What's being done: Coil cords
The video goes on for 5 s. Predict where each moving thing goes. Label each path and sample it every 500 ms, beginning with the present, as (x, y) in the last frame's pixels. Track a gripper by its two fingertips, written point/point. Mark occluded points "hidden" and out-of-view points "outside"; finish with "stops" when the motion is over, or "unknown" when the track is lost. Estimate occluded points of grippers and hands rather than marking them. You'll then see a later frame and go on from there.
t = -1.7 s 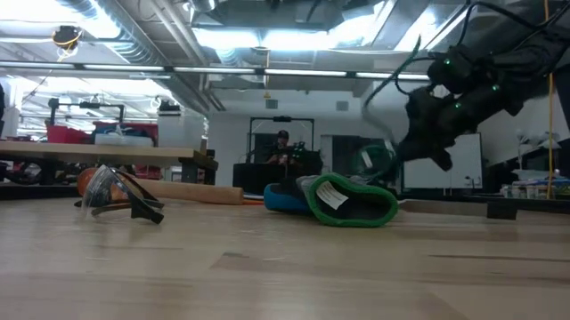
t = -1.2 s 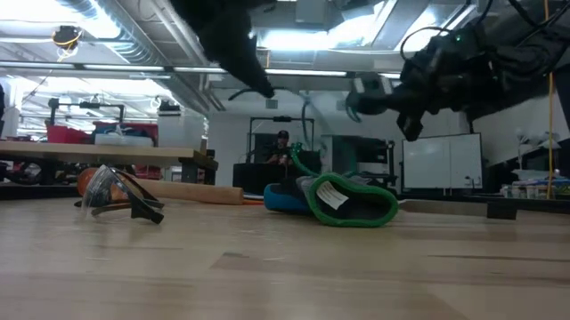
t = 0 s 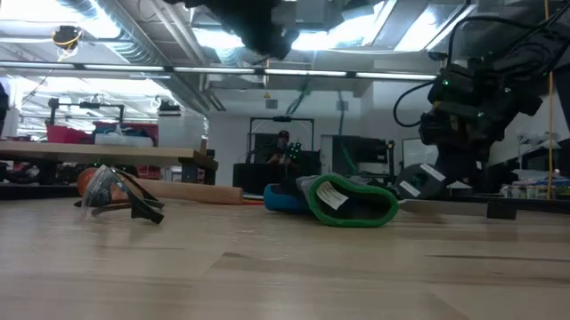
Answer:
black spool with white tape strips: (419, 184) (419, 184) (419, 184) (412, 165) (393, 119) (375, 72) (384, 57) (387, 55) (384, 63) (387, 87) (394, 120)
green cord: (338, 116) (351, 106) (361, 139) (354, 173) (326, 167) (298, 160) (318, 161) (321, 160) (321, 160) (313, 162) (301, 165)
robot's left gripper: (286, 56)/(286, 56) (300, 20)/(300, 20) (269, 32)/(274, 35) (256, 29)/(264, 37) (318, 22)/(324, 23) (328, 30)/(332, 27) (336, 55)/(339, 54) (350, 69)/(354, 70) (352, 69)/(352, 69) (356, 56)/(356, 56) (337, 86)/(338, 86)
robot's right gripper: (437, 193)/(437, 193) (438, 196)/(438, 196) (439, 196)/(439, 196) (437, 197)/(437, 197) (392, 144)/(392, 144) (385, 82)/(385, 82) (389, 69)/(389, 69) (393, 65)/(393, 66) (392, 67)/(392, 67) (382, 105)/(382, 105) (386, 120)/(386, 121)

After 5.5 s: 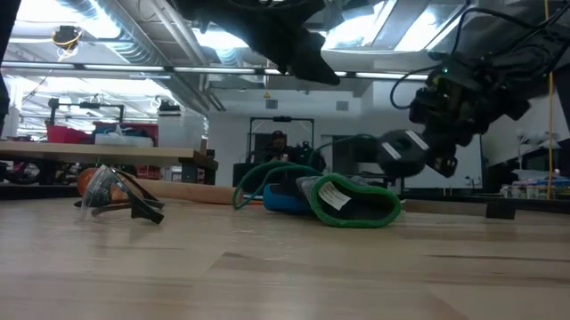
black spool with white tape strips: (402, 154) (393, 156) (383, 157) (396, 154) (396, 152) (379, 135) (373, 123) (373, 55) hidden hidden (492, 7)
green cord: (289, 169) (288, 168) (287, 168) (290, 167) (289, 167) (287, 166) (285, 165) (299, 157) hidden hidden (481, 169)
robot's left gripper: (336, 85)/(337, 85) (354, 70)/(354, 70) (357, 58)/(357, 58) (346, 85)/(347, 85) (323, 116)/(323, 116) (310, 129)/(310, 129) (292, 132)/(292, 132) (235, 86)/(235, 86) (188, 98)/(188, 98) (193, 100)/(193, 100) (197, 87)/(197, 87)
robot's right gripper: (413, 158)/(413, 158) (425, 155)/(425, 155) (392, 155)/(392, 155) (406, 148)/(406, 148) (405, 147)/(405, 147) (389, 133)/(389, 133) (383, 126)/(383, 126) (382, 58)/(382, 58) outside outside outside

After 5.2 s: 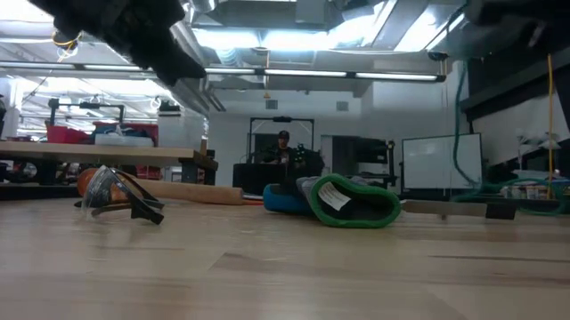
black spool with white tape strips: (492, 7) (463, 17) (447, 15) (446, 15) (445, 16) (441, 14) (440, 11) (439, 8) (440, 6) (435, 9) (428, 14)
green cord: (481, 169) (459, 168) (429, 164) (429, 164) (430, 164) (428, 162) (428, 160) (425, 159) (423, 158) stops
robot's left gripper: (205, 77)/(205, 77) (216, 59)/(216, 59) (247, 66)/(247, 65) (316, 70)/(317, 66) (367, 87)/(374, 79) (381, 99)/(390, 96) (395, 97)/(405, 94) (394, 98)/(405, 96) (395, 98)/(405, 95) (394, 99)/(405, 96) (394, 118)/(395, 117)
robot's right gripper: (513, 10)/(513, 10) (468, 39)/(468, 39) (453, 29)/(453, 29) (456, 26)/(456, 26) (450, 34)/(450, 34) (449, 27)/(449, 27) (448, 24)/(448, 24) (449, 21)/(449, 21) (450, 18)/(450, 18) (436, 23)/(436, 23) (435, 21)/(435, 21)

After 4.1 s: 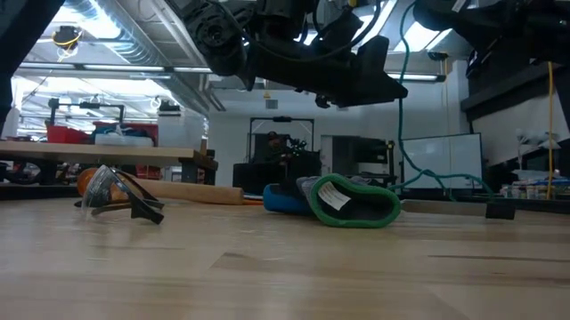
black spool with white tape strips: (440, 5) (433, 10) (427, 15) (416, 26) (391, 57) (374, 87) (371, 112) (383, 123) (389, 108) (391, 73) (387, 45)
green cord: (422, 157) (421, 159) (420, 161) (424, 162) (455, 163) (477, 162) (475, 162) (442, 163) (391, 164) (375, 162) (385, 152)
robot's left gripper: (395, 98)/(405, 95) (394, 104)/(403, 102) (394, 117)/(395, 117) (406, 108)/(406, 108) (421, 94)/(421, 94) (448, 85)/(448, 85) (441, 98)/(442, 98) (416, 110)/(416, 110) (372, 95)/(372, 95) (358, 103)/(358, 103) (384, 78)/(384, 78)
robot's right gripper: (449, 19)/(449, 19) (435, 23)/(435, 23) (435, 21)/(435, 21) (426, 41)/(426, 41) (400, 60)/(400, 60) (380, 83)/(380, 83) (384, 116)/(384, 116) (399, 130)/(399, 130) (401, 114)/(401, 114) (406, 85)/(406, 85) (392, 50)/(392, 50)

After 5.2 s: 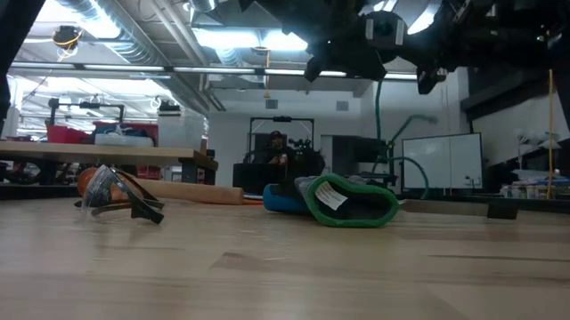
black spool with white tape strips: (384, 36) (379, 16) (380, 7) (383, 3) (391, 0) (394, 0) (395, 0) (397, 0) hidden hidden hidden
green cord: (390, 147) (378, 141) (376, 140) (385, 141) (409, 142) (414, 142) (415, 142) (416, 140) (418, 135) (416, 126) (414, 124)
robot's left gripper: (383, 79)/(383, 79) (369, 92)/(372, 91) (363, 100)/(371, 95) (359, 104)/(364, 101) (362, 101)/(367, 98) (374, 106)/(379, 104) (391, 84)/(398, 81) (389, 87)/(396, 84) (400, 68)/(407, 65) (400, 64)/(407, 60) (396, 66)/(403, 62)
robot's right gripper: (390, 43)/(390, 43) (392, 20)/(392, 20) (394, 14)/(394, 14) (398, 6)/(398, 6) outside outside outside outside outside outside outside

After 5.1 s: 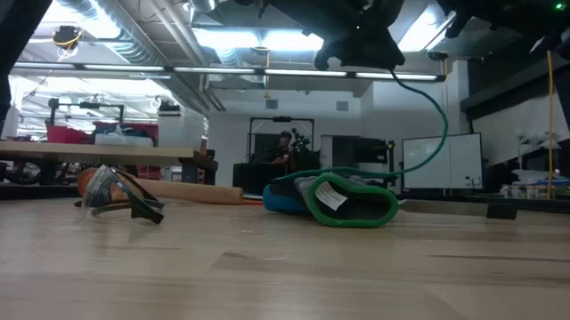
black spool with white tape strips: hidden hidden (376, 31) (373, 50) (370, 72) (367, 60) (366, 59) (363, 86) (361, 111) (358, 108) (358, 119)
green cord: (413, 124) (421, 133) (428, 141) (432, 146) (434, 147) (434, 147) (438, 144) (443, 146) (440, 154) stops
robot's left gripper: (396, 66)/(402, 63) (397, 67)/(397, 67) (405, 95)/(406, 95) (413, 92)/(413, 92) (415, 92)/(415, 92) (409, 99)/(409, 99) (419, 86)/(419, 86) (429, 72)/(429, 72) (406, 103)/(406, 103) (403, 106)/(403, 106) (408, 100)/(408, 100)
robot's right gripper: outside outside (399, 10)/(399, 10) (391, 49)/(391, 49) (386, 72)/(386, 72) (383, 62)/(383, 62) (393, 58)/(393, 58) (375, 87)/(375, 87) (375, 117)/(375, 117) (366, 97)/(366, 97) (362, 109)/(362, 109)

